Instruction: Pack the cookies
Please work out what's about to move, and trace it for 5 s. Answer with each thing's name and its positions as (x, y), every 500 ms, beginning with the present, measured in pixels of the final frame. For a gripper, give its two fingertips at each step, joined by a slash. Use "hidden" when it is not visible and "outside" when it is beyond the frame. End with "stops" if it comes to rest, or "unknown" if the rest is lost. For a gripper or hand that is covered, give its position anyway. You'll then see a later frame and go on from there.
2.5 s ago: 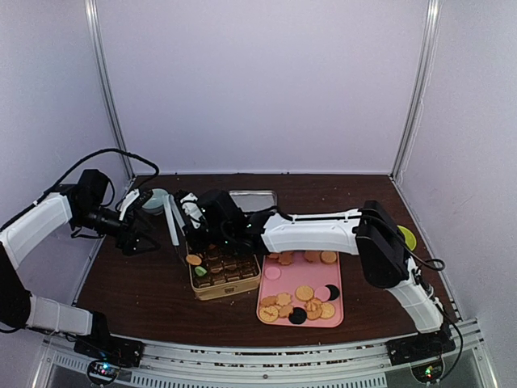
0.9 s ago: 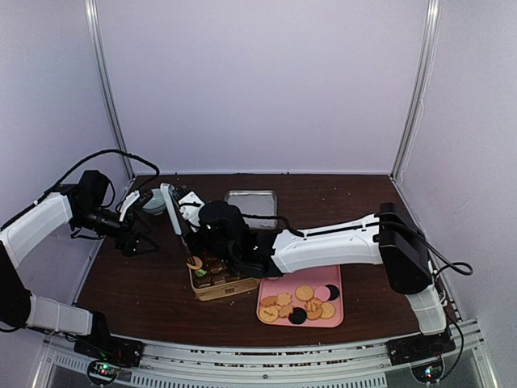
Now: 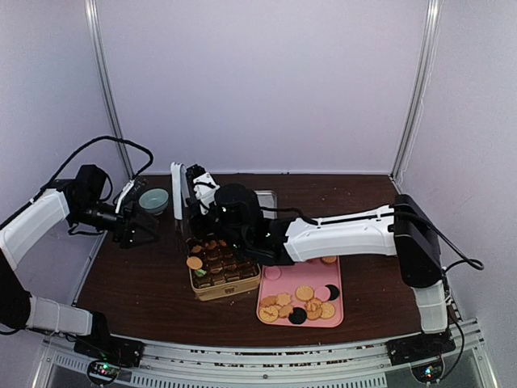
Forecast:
white-handled tongs: (181, 209) (174, 189) (173, 187) (179, 192) (188, 201) (191, 203) (193, 209) (207, 212) (233, 212) (259, 211) (267, 210)
robot's left gripper: (157, 224)/(159, 238) (161, 227)/(158, 232) (161, 236)/(161, 237) (161, 238)/(161, 239) (168, 246)/(167, 247) (168, 248)/(167, 248) (167, 250)/(166, 250) (166, 239)/(165, 252) (174, 233)/(180, 239) (192, 230)/(198, 236) (219, 220)/(224, 226)
robot's right gripper: (189, 200)/(189, 200) (179, 180)/(180, 180) (181, 184)/(186, 183) (201, 186)/(215, 179) (190, 188)/(195, 184) (189, 195)/(192, 193) (189, 199)/(193, 196) (199, 213)/(205, 208) (226, 210)/(234, 204) (250, 212)/(259, 205) (258, 208)/(269, 201)

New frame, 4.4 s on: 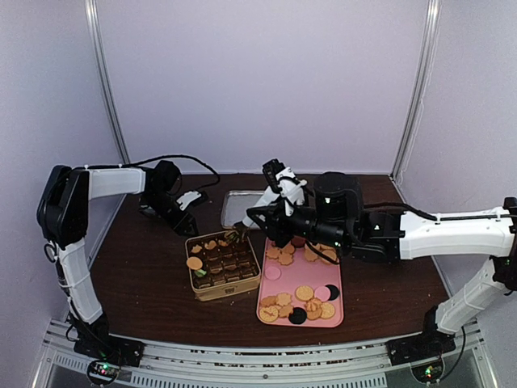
white-handled tongs: (258, 211) (265, 209) (278, 216) (276, 220) (220, 226) (199, 240) (200, 238) (198, 236) (197, 234) (198, 230) (198, 227)
robot's left gripper: (190, 230)/(197, 236) (214, 221)/(220, 226) (245, 228)/(250, 234) (232, 205)/(237, 210) (171, 245)/(178, 249) (186, 249)/(193, 252) (187, 240)/(193, 244) (162, 233)/(169, 238) stops
robot's right gripper: (248, 212)/(258, 205) (256, 209)/(266, 201) (269, 218)/(280, 209) (266, 222)/(277, 213) (209, 231)/(221, 220) (187, 247)/(198, 236) (194, 238)/(205, 227) (182, 235)/(194, 224) (187, 229)/(198, 219) (190, 229)/(201, 219) (191, 229)/(203, 219)

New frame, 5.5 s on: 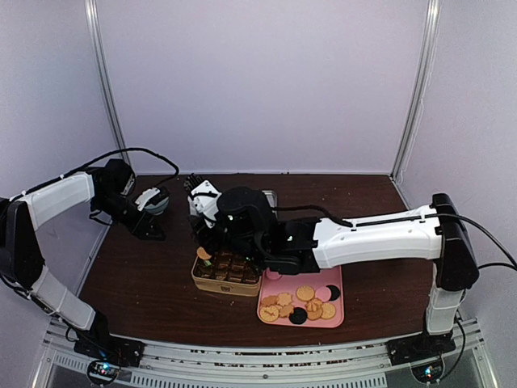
white-handled tongs: (199, 225) (197, 234) (197, 236) (196, 231) (197, 228) (197, 225) (201, 220) (250, 223) (283, 226) (289, 228) (290, 234)
round tan cookie: (204, 253) hidden hidden hidden hidden hidden (209, 250) (209, 250) (211, 250) (213, 251) (215, 251)
robot's left gripper: (158, 233)/(164, 238) (158, 233)/(164, 237) (156, 232)/(162, 237) (156, 233)/(162, 237) (156, 233)/(161, 237) (156, 233)/(161, 237) (156, 233)/(161, 237) (160, 237)/(165, 240) (187, 254)/(191, 258) (197, 258)/(200, 263) (188, 259)/(190, 267)
robot's right gripper: (190, 218)/(203, 207) (190, 232)/(202, 221) (192, 235)/(204, 224) (189, 228)/(200, 218) (190, 224)/(202, 215) (190, 219)/(202, 210) (195, 214)/(206, 206) (240, 201)/(252, 194) (279, 223)/(292, 217) (285, 221)/(298, 216) (287, 228)/(301, 225)

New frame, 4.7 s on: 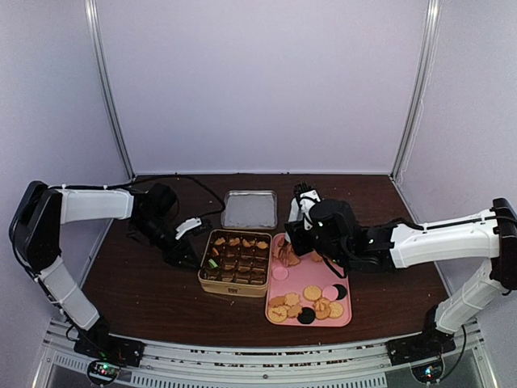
white-handled tongs: (292, 230) (289, 238) (295, 239) (296, 234) (295, 231) (276, 220) (243, 199) (228, 208) (227, 214) (250, 219) (281, 226)
flower-shaped tan cookie: (292, 259) (290, 261) (289, 262) (289, 262) (289, 262) (271, 252) (238, 234) (227, 244) (228, 252) stops
robot's left gripper: (197, 262)/(199, 268) (162, 244)/(166, 253) (152, 240)/(156, 249) (152, 236)/(156, 246) (152, 236)/(156, 245) (153, 238)/(157, 246) (149, 236)/(153, 244) stops
robot's right gripper: (287, 225)/(300, 221) (284, 231)/(299, 228) (288, 233)/(303, 229) (292, 221)/(307, 218) (289, 224)/(302, 222) (295, 215)/(307, 213) (243, 177)/(256, 175) (219, 207)/(231, 203) (220, 208)/(235, 203) (233, 199)/(247, 195) (290, 210)/(304, 207)

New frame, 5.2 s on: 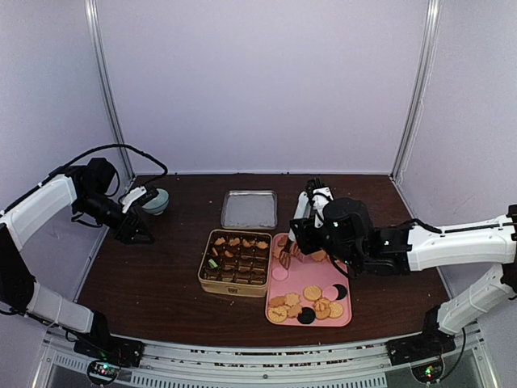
white-handled tongs: (296, 229) (289, 237) (288, 243) (287, 241) (287, 241) (290, 225) (274, 210) (243, 217) (244, 218) (243, 217) (242, 210)
round pink cookie: (280, 273) (280, 273) (280, 273) (280, 273) (280, 273) (281, 257) (269, 244) (246, 249) stops
robot's right gripper: (291, 222)/(305, 219) (281, 234)/(295, 230) (280, 237)/(294, 234) (282, 235)/(295, 231) (280, 236)/(293, 232) (293, 225)/(304, 222) (254, 194)/(266, 190) (237, 210)/(251, 204) (238, 208)/(250, 203) (239, 206)/(249, 202) (235, 192)/(243, 188)

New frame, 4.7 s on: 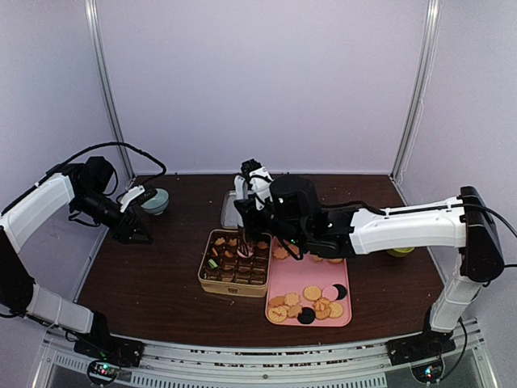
robot's right gripper: (237, 202)/(247, 198) (235, 192)/(244, 188) (234, 197)/(247, 192) (228, 208)/(240, 201) (225, 211)/(236, 204) (224, 209)/(233, 203) (226, 208)/(235, 202) (232, 199)/(240, 194) (240, 190)/(250, 186) (244, 187)/(256, 182) (230, 193)/(246, 185)

